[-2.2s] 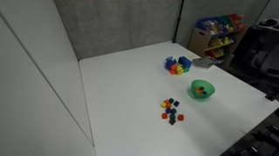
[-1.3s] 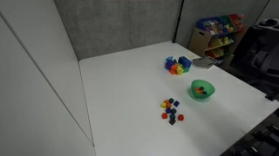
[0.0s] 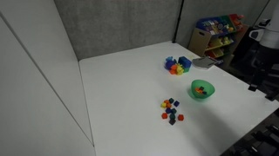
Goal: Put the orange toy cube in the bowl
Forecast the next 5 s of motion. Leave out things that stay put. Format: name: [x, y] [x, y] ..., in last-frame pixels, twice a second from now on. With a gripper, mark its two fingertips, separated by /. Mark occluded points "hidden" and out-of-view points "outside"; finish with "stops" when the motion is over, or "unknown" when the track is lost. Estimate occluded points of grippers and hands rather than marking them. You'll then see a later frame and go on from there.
orange toy cube: [181, 117] [181, 117] [181, 117] [181, 117] [181, 117] [181, 117] [181, 117] [181, 117] [181, 117] [180, 112] [183, 98]
gripper: [259, 80]/[253, 90] [239, 90]/[233, 101] [221, 101]/[215, 111] [204, 106]/[198, 117] [195, 108]/[190, 118] [187, 109]/[185, 121] [182, 112]/[181, 124] [180, 110]/[179, 122] [179, 113]/[179, 119] [179, 111]/[178, 114] [182, 98]/[181, 102]

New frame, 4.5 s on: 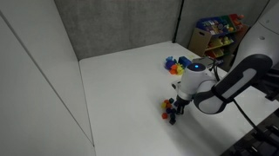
orange toy cube: [180, 112] [184, 97] [191, 86] [200, 80] [202, 84] [201, 88] stops
gripper: [179, 110]/[178, 114] [183, 97]/[182, 100] [191, 82]/[189, 85] [200, 79]/[197, 81] [203, 83]/[200, 85] [202, 88]/[199, 90] [203, 87]/[197, 90] [203, 80]/[194, 85] [202, 74]/[192, 78] [213, 71]/[202, 76] [229, 54]/[217, 59]

